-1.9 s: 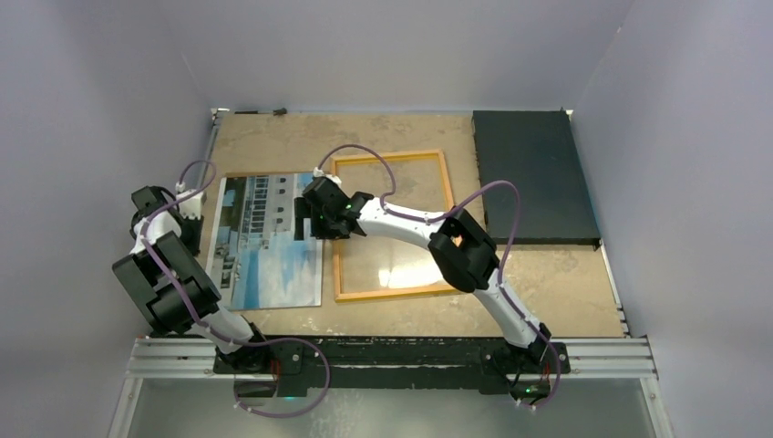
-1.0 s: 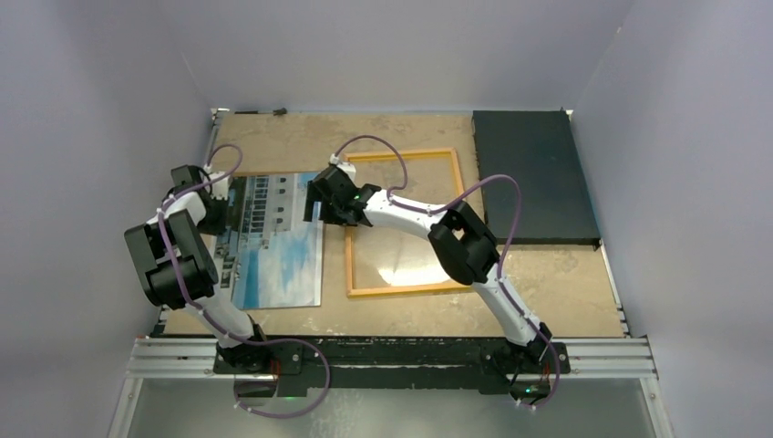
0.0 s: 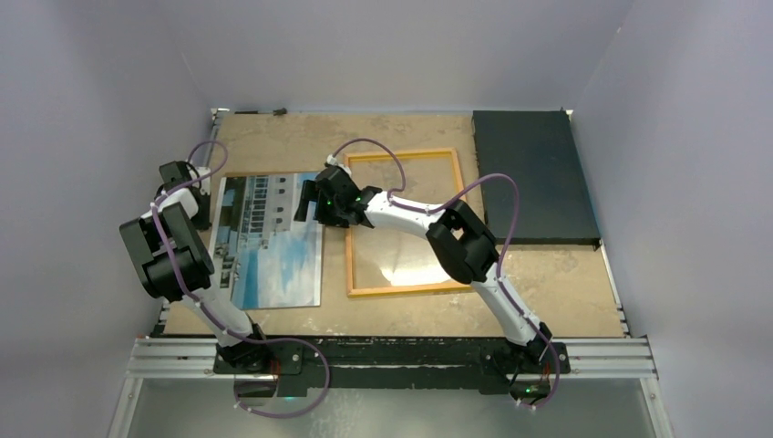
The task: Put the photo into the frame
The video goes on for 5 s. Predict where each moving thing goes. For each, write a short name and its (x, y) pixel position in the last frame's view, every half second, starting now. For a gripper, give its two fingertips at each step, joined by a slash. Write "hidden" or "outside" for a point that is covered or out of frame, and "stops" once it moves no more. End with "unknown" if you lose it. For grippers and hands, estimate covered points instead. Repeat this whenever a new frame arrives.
robot's left gripper: (193, 229)/(201, 229) (201, 230)/(209, 230) (206, 227)/(213, 227) (211, 232)/(217, 233) (215, 234)/(221, 235) stops
robot's right gripper: (297, 220)/(326, 224) (295, 220)/(324, 225) (296, 220)/(324, 226) (299, 225)/(327, 232) (299, 230)/(327, 236) (295, 250)/(322, 255) (294, 252)/(321, 257) (298, 260)/(323, 265) (296, 257)/(321, 264) (288, 249)/(311, 256) (287, 248)/(309, 256)

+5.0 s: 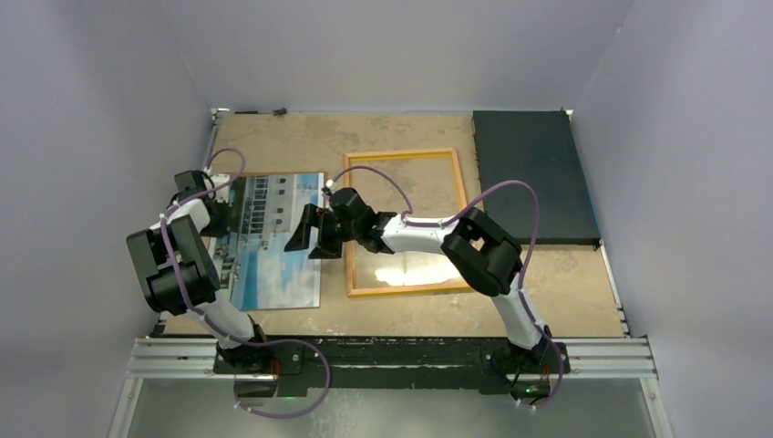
photo print of a building: (268, 240) (268, 240) (268, 240) (268, 240) (268, 241) (267, 241) (267, 242) (266, 238) (264, 238) (261, 231) (291, 177)
robot's left gripper: (219, 235)/(222, 235) (219, 235)/(222, 235) (221, 236)/(223, 236) (223, 238)/(225, 238) (223, 238)/(225, 238) (223, 238)/(225, 238) (223, 238)/(225, 238) (224, 238)/(225, 238) (224, 238)/(225, 238) (223, 239)/(229, 239) (224, 179)/(248, 191)
robot's right gripper: (287, 248)/(309, 256) (284, 244)/(306, 251) (294, 252)/(321, 254) (296, 266)/(323, 267) (297, 273)/(320, 273) (307, 275)/(316, 275) (295, 277)/(312, 278) (289, 262)/(306, 265) (284, 246)/(295, 250) (298, 252)/(298, 252) (306, 170)/(306, 170)

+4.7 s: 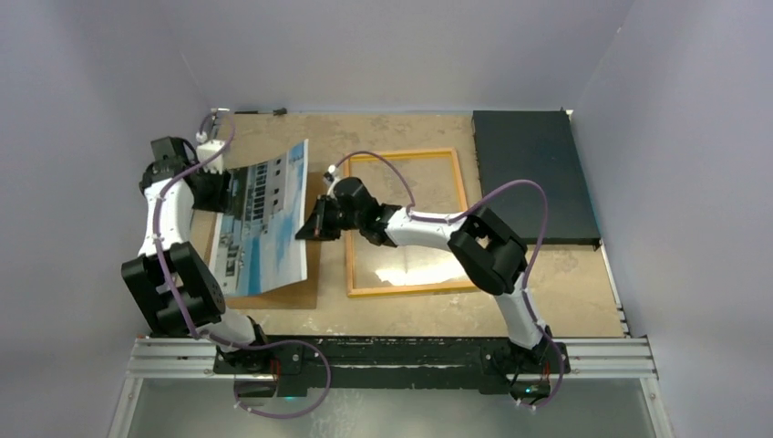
photo print of a building: (260, 225) (299, 168) (307, 163) (307, 165) (305, 170) (297, 181) (286, 188) (287, 188) (290, 183) (315, 169) (362, 190)
robot's left gripper: (213, 205)/(232, 208) (246, 180)/(270, 203) (257, 174)/(273, 197) (268, 182)/(271, 186) (273, 185)/(274, 187) (270, 176)/(271, 177) (270, 180)/(271, 182) (268, 180)/(269, 183) (266, 172)/(267, 174) (195, 92)/(243, 122) (169, 93)/(224, 108)
robot's right gripper: (298, 234)/(298, 234) (322, 133)/(322, 133) (322, 130)/(322, 130) (321, 140)/(321, 140) (315, 139)/(316, 140) (332, 124)/(349, 115) (367, 193)/(376, 155) (339, 191)/(342, 158) (329, 181)/(329, 180) (342, 152)/(342, 152) (400, 142)/(400, 142)

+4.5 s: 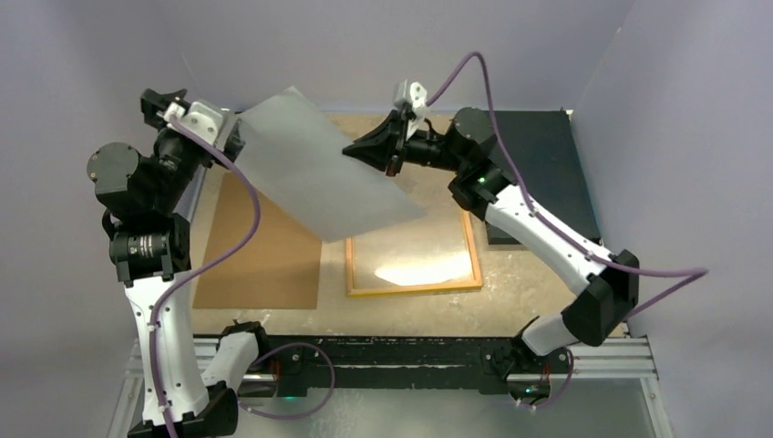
photo print of a building: (316, 168) (365, 191) (409, 211) (407, 211) (405, 215) (407, 215) (405, 218) stops
robot's left gripper: (187, 88)/(238, 116) (174, 98)/(228, 113) (227, 164)/(265, 182) (237, 177)/(271, 195) (237, 178)/(271, 197) (237, 178)/(271, 197) (236, 179)/(270, 199) (234, 183)/(268, 202) (210, 196)/(245, 208) (182, 228)/(201, 231) (188, 238)/(200, 240)
robot's right gripper: (344, 147)/(344, 147) (406, 147)/(406, 147) (435, 164)/(435, 164) (436, 171)/(436, 171) (439, 175)/(439, 175) (442, 179)/(442, 179) (437, 183)/(437, 183) (424, 174)/(451, 182) (422, 157)/(454, 163) (300, 216)/(332, 211) (302, 230)/(333, 228)

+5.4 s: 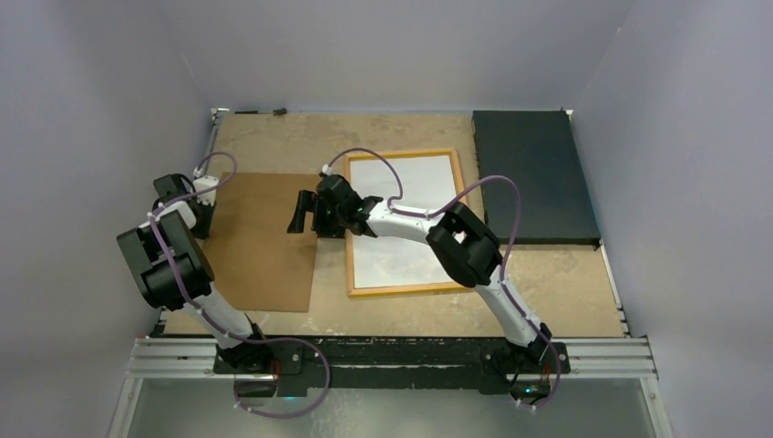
brown backing board: (262, 241) (261, 240) (268, 230) (317, 228) (318, 197) (309, 131) (306, 135) (302, 133) (302, 134) (309, 146) (312, 162)
robot's left gripper: (200, 234)/(208, 235) (208, 232)/(212, 234) (231, 227)/(234, 228) (273, 227)/(276, 228) (258, 193)/(280, 209) (258, 172)/(272, 212) (263, 183)/(269, 211) (260, 176)/(261, 178) (254, 157)/(255, 159) (260, 170)/(260, 172) (262, 176)/(263, 178)
robot's right gripper: (289, 231)/(317, 235) (294, 226)/(315, 237) (296, 196)/(307, 207) (333, 214)/(342, 226) (344, 210)/(344, 210) (340, 125)/(340, 125) (340, 133)/(340, 133) (336, 138)/(338, 144) (375, 152)/(393, 136) (390, 171)/(405, 128) (363, 181)/(368, 150)

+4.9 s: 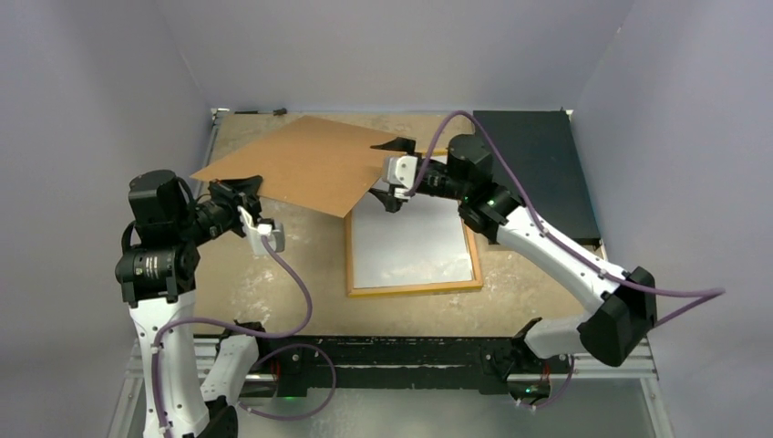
brown backing board: (313, 162) (317, 150) (351, 140) (392, 159) (405, 184) (411, 198) (411, 205) (410, 208) (409, 211) (406, 215) (403, 217)
robot's left gripper: (262, 176)/(263, 178) (248, 136)/(259, 156) (142, 51)/(211, 74) (203, 107)/(249, 127) (246, 168)/(276, 185) (258, 176)/(283, 191) (270, 178)/(293, 194) (281, 185)/(302, 201) (303, 212)/(319, 228) (327, 233)/(336, 244) (329, 231)/(337, 241)
robot's right gripper: (366, 185)/(371, 147) (366, 157)/(366, 157) (384, 120)/(384, 120) (421, 159)/(421, 159) (438, 164)/(438, 164) (442, 181)/(442, 182) (440, 187)/(440, 187) (439, 191)/(439, 191) (440, 195)/(441, 196) (438, 201)/(439, 202) (432, 202)/(437, 207)

